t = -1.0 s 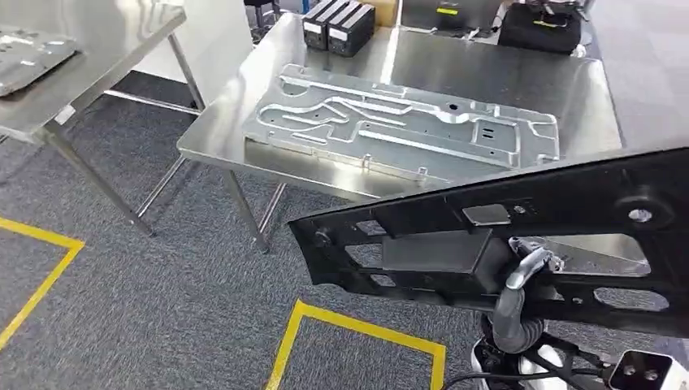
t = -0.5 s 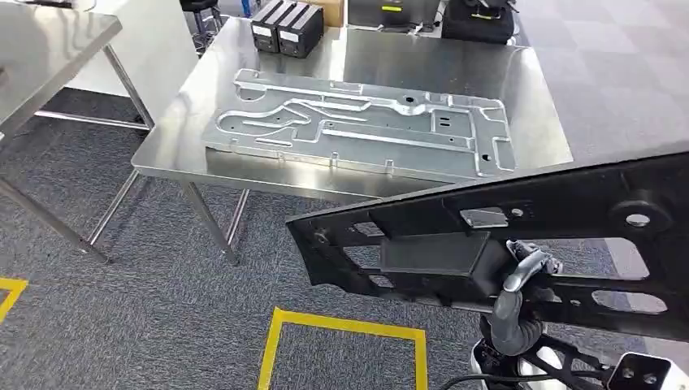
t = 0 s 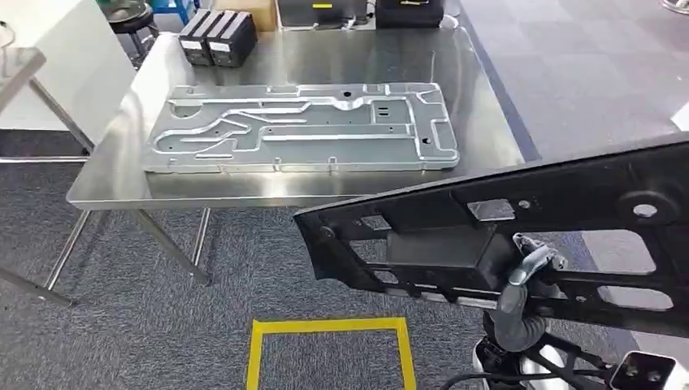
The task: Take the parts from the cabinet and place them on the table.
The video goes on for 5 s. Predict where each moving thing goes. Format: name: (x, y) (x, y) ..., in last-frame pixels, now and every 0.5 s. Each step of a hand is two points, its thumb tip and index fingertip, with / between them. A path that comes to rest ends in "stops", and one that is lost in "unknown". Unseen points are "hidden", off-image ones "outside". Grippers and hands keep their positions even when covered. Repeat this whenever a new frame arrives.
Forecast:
black plastic license plate holder: (510, 236) (500, 221) (497, 210) (495, 213) (497, 209) (527, 105) (498, 68) (416, 119) (363, 174) (345, 197) (341, 201)
right robot hand: (549, 250)/(520, 239) (530, 240)/(502, 228) (523, 234)/(496, 222) (520, 237)/(491, 226) (516, 235)/(490, 224) (537, 130)/(514, 111) (492, 86)/(490, 65) (388, 129)/(400, 108) (325, 182)/(339, 161) (308, 204)/(319, 184) (378, 213)/(410, 181)

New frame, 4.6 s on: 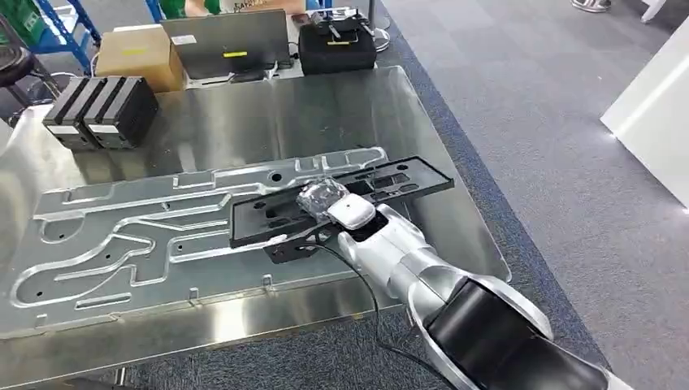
black plastic license plate holder: (341, 201) (341, 201) (341, 201) (340, 201) (348, 189) (332, 165) (335, 139) (337, 118) (340, 98) (336, 79) (335, 69)
right robot hand: (305, 209)/(315, 189) (396, 214)/(434, 179) (488, 220)/(553, 169) (579, 225)/(672, 159) outside (594, 373)/(635, 352) outside outside outside outside outside

